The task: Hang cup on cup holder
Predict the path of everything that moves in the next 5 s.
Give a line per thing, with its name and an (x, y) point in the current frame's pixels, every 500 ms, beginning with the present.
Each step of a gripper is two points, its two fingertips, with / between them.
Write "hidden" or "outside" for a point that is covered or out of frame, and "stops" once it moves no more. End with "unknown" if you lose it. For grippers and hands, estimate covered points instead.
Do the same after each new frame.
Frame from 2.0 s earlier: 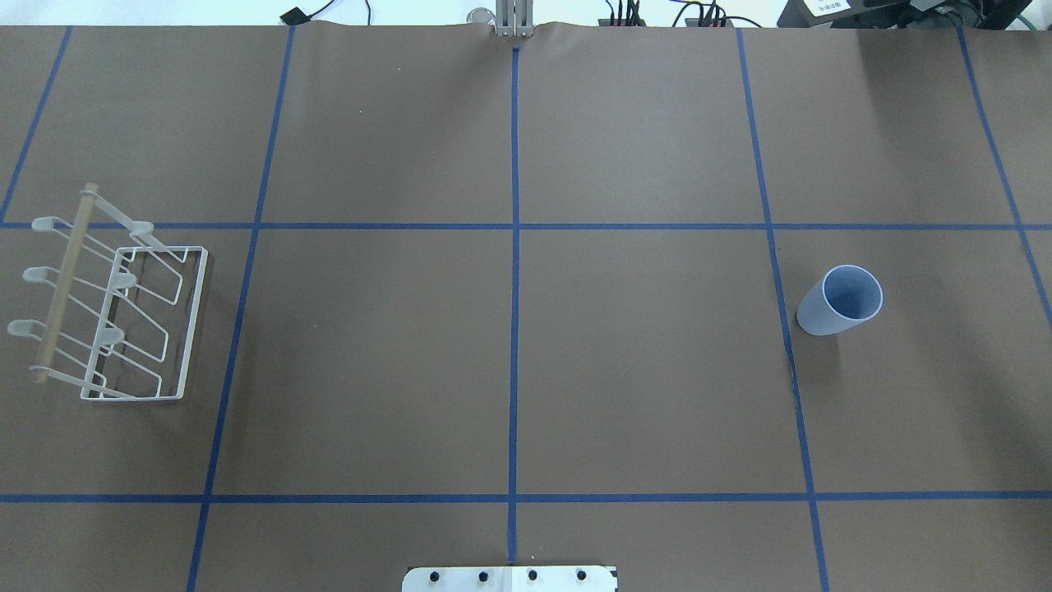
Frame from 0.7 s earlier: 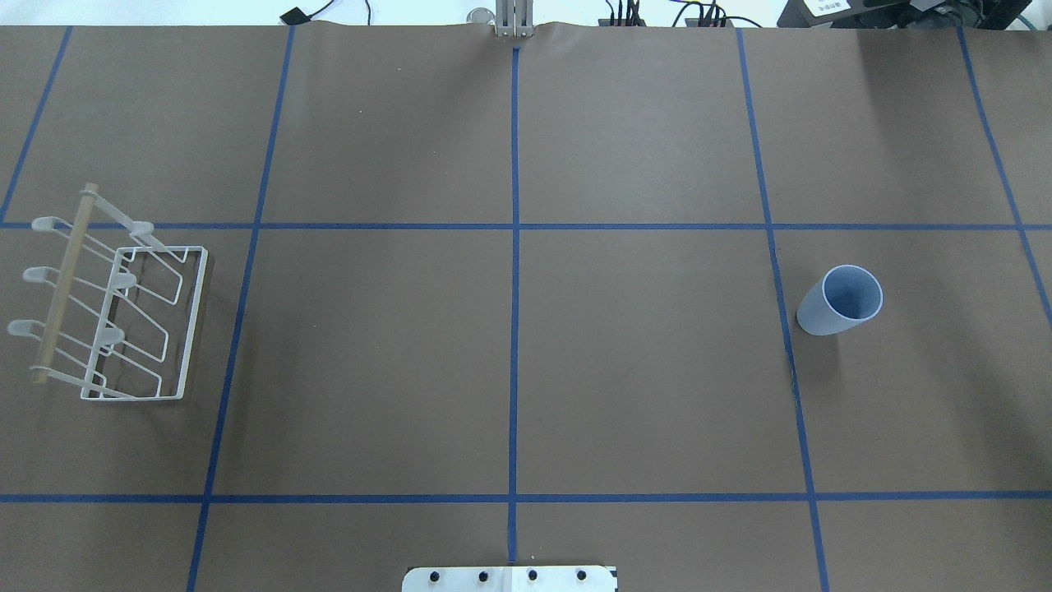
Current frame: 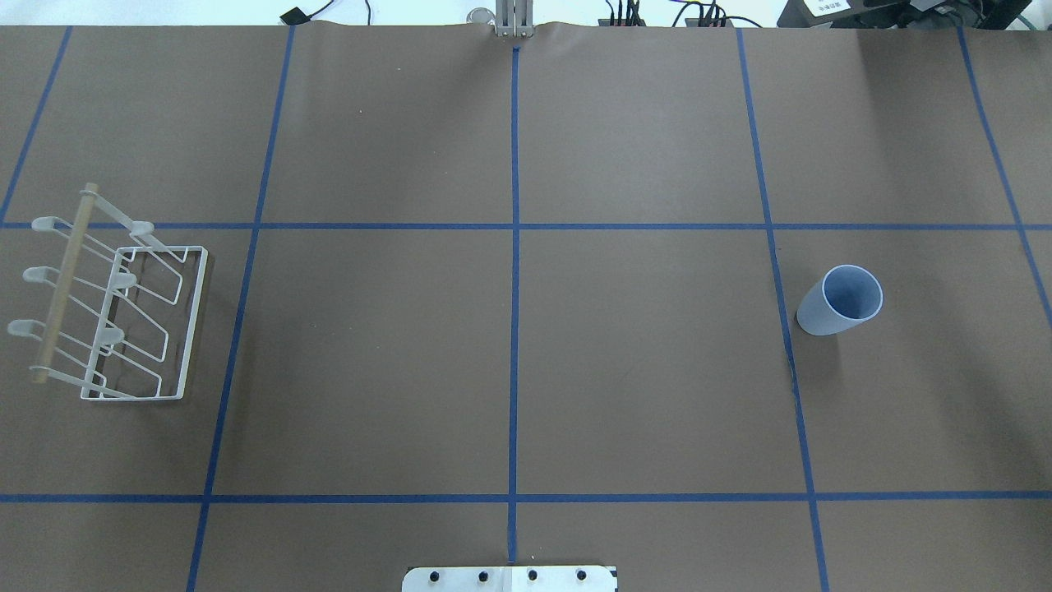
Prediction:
light blue cup: (840, 301) (840, 301) (840, 301) (840, 301) (840, 301) (840, 301) (840, 301) (840, 301) (837, 296) (827, 266) (786, 223)
robot's left gripper: outside outside outside outside outside outside outside outside outside outside outside/(4, 163)
robot's right gripper: outside (1028, 256)/outside (940, 276)/(991, 257) (895, 301)/(945, 282) (876, 304)/(924, 286) (848, 299)/(900, 284) (847, 306)/(899, 292) (849, 308)/(897, 295) (863, 304)/(873, 302) (870, 277)/(872, 276) (816, 222)/(818, 223)

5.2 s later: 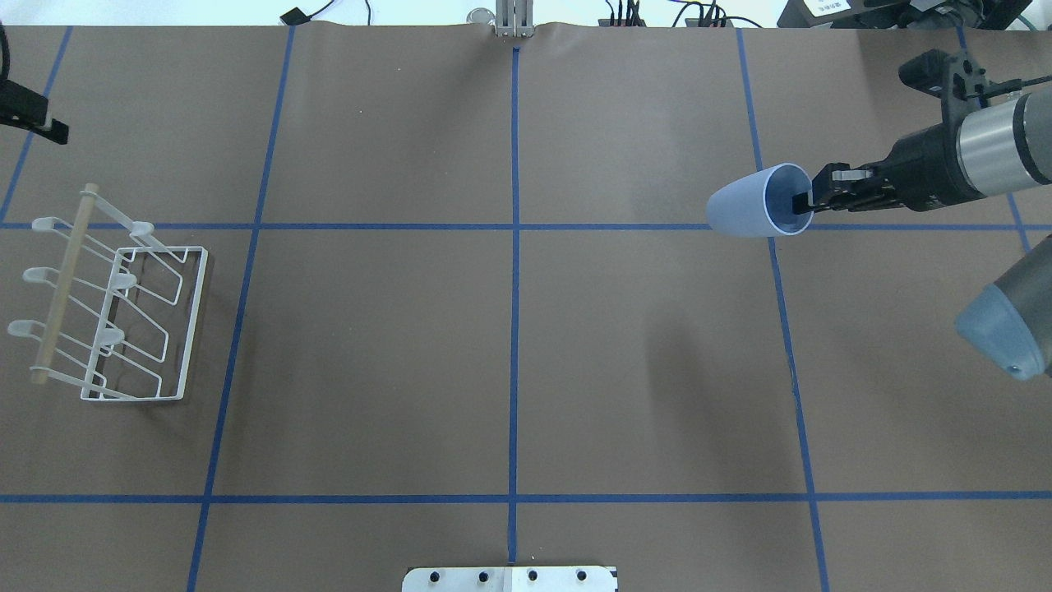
light blue cup: (761, 202) (681, 188) (594, 208) (558, 223) (503, 230) (491, 230) (509, 225) (506, 227) (500, 232) stops
robot's left gripper: outside/(62, 137) (158, 125)/(215, 94) (286, 147)/(325, 96) (386, 192)/(412, 122) (432, 210)/(437, 125) (429, 224)/(424, 133) (434, 228)/(415, 131) (452, 253)/(432, 156) (462, 271)/(443, 174) (469, 279)/(451, 186) (473, 271)/(458, 193)
robot's right gripper: (792, 208)/(794, 209) (709, 198)/(711, 199) (628, 227)/(630, 229) (582, 254)/(583, 257) (537, 267)/(538, 271) (537, 271)/(538, 275) (551, 267)/(551, 272) (546, 266)/(546, 271) (540, 277)/(540, 281) stops

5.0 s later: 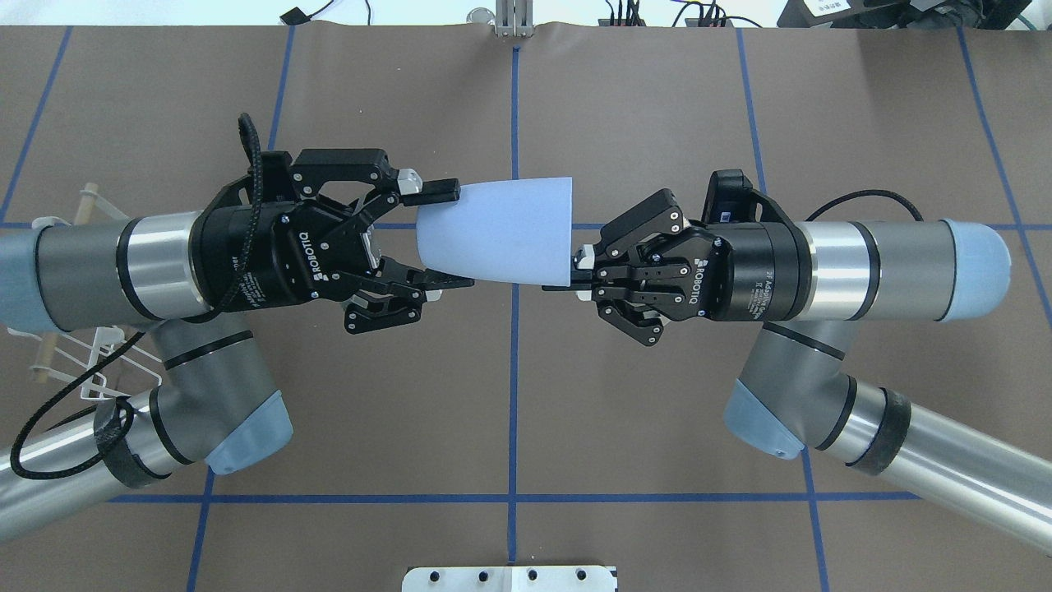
light blue cup: (498, 232) (492, 229) (447, 193) (395, 174) (283, 182) (183, 192) (134, 199) (106, 194) (105, 193) (111, 196) (118, 200)
robot's left gripper: (473, 270)/(459, 194) (464, 264)/(448, 190) (415, 213)/(401, 147) (371, 193)/(385, 148) (254, 177)/(295, 163) (130, 176)/(189, 184) (69, 176)/(132, 186) (48, 171)/(110, 175) (66, 172)/(125, 173) (69, 176)/(127, 176) (72, 179)/(130, 179)
robot's right gripper: (540, 269)/(539, 278) (563, 228)/(557, 292) (655, 212)/(649, 262) (751, 191)/(758, 211) (813, 180)/(836, 184) (872, 189)/(905, 190) (912, 177)/(952, 182) (947, 191)/(997, 187) (1007, 179)/outside (1039, 165)/outside (1043, 165)/outside

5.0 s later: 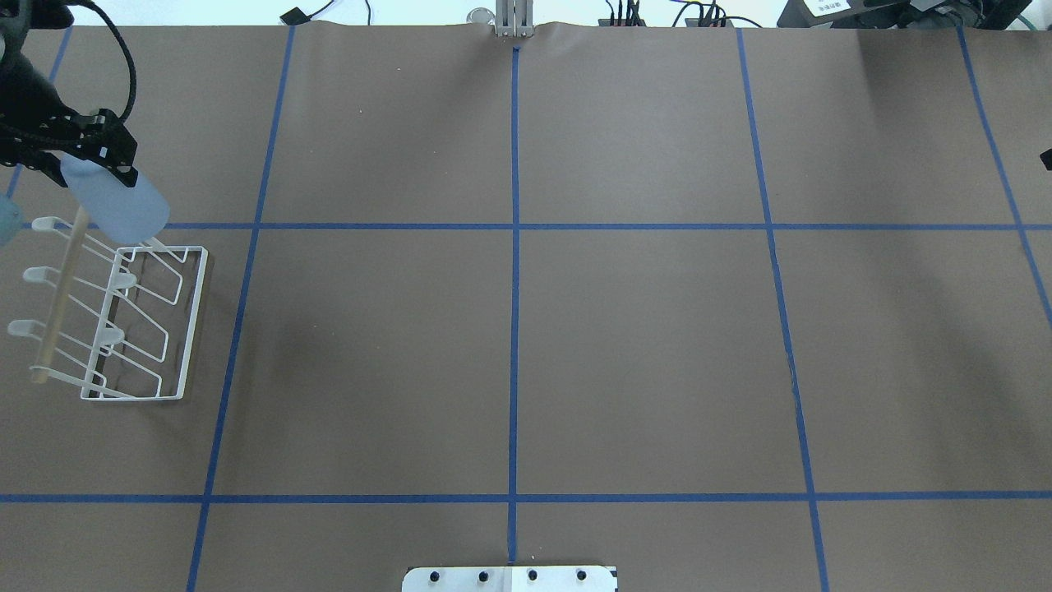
light blue cup: (118, 201) (125, 207) (131, 214) (138, 221) (147, 233) (170, 251) stops
robot's left gripper: (73, 179)/(130, 180) (82, 182)/(138, 182) (90, 193)/(145, 193) (100, 207)/(154, 207) (106, 216)/(158, 216) (94, 215)/(164, 215) (63, 185)/(133, 190) outside outside outside outside
robot's right gripper: (1043, 165)/outside (1042, 166)/outside (1042, 166)/outside (1041, 166)/outside (1041, 165)/outside (1040, 164)/outside (1038, 162)/outside outside outside outside outside

